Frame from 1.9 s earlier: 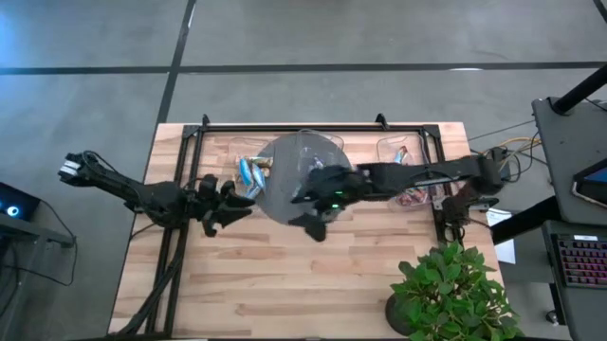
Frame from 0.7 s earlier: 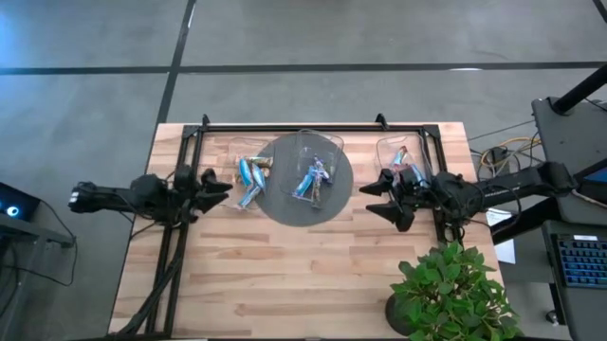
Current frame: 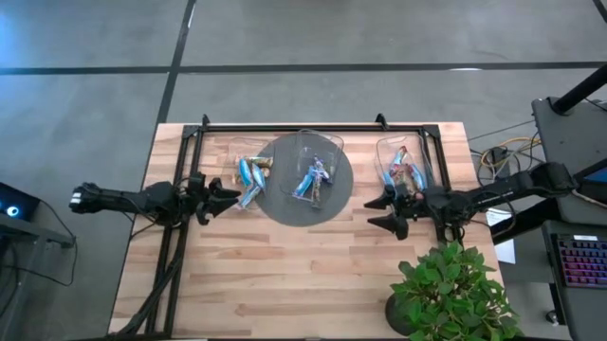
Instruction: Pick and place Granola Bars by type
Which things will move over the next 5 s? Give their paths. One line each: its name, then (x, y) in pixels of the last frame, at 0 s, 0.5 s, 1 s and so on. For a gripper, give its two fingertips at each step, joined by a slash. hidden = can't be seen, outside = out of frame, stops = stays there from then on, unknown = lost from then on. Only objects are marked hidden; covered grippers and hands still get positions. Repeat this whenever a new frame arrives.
robot's left gripper: (242, 196)/(241, 202) (238, 192)/(236, 197) (238, 191)/(236, 197) (238, 188)/(236, 193) (236, 176)/(236, 181) (236, 175)/(235, 180) (237, 178)/(238, 183) stops
robot's right gripper: (366, 219)/(363, 206) (367, 223)/(365, 210) (373, 218)/(370, 205) (385, 221)/(379, 204) stops

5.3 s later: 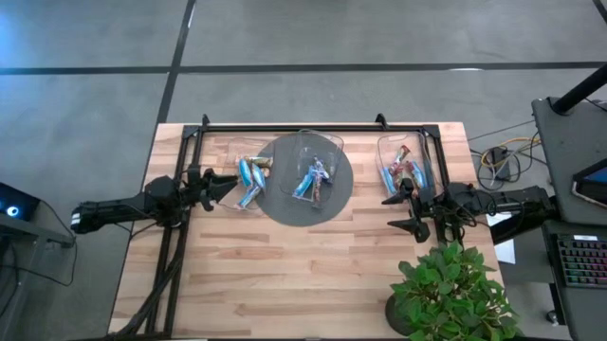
robot's left gripper: (238, 179)/(238, 184) (234, 172)/(237, 179) (241, 200)/(238, 211) (241, 193)/(241, 204) stops
robot's right gripper: (386, 222)/(381, 205) (386, 222)/(381, 205) (386, 222)/(381, 204) (386, 222)/(381, 205) (383, 209)/(383, 190) (382, 208)/(383, 189) (383, 212)/(382, 193) stops

